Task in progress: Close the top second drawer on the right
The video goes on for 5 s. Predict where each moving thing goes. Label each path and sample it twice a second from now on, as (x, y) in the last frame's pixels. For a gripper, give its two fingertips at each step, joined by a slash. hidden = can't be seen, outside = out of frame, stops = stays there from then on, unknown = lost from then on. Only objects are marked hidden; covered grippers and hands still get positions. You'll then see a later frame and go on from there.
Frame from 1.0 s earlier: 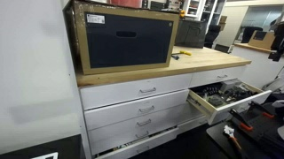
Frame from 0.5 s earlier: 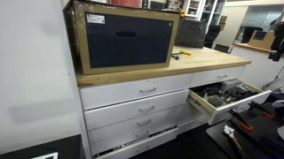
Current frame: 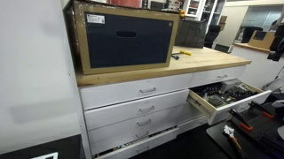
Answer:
white drawer with metal handle: (228, 99) (228, 99) (228, 99) (228, 99) (228, 99) (228, 99) (225, 98) (218, 95) (213, 93) stops
gripper: (274, 61)/(269, 60) (274, 66)/(265, 65) (274, 76)/(265, 76) (272, 87)/(270, 87) (269, 92)/(269, 92) (263, 101)/(263, 101) (252, 103)/(252, 103) (241, 97)/(241, 97) (223, 88)/(223, 88) (215, 90)/(214, 90) (222, 89)/(222, 89)

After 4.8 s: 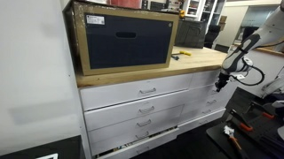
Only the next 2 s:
gripper: (218, 91)/(218, 91) (230, 82)/(230, 82) (242, 70)/(242, 70) (242, 57)/(242, 57) (246, 44)/(246, 44)

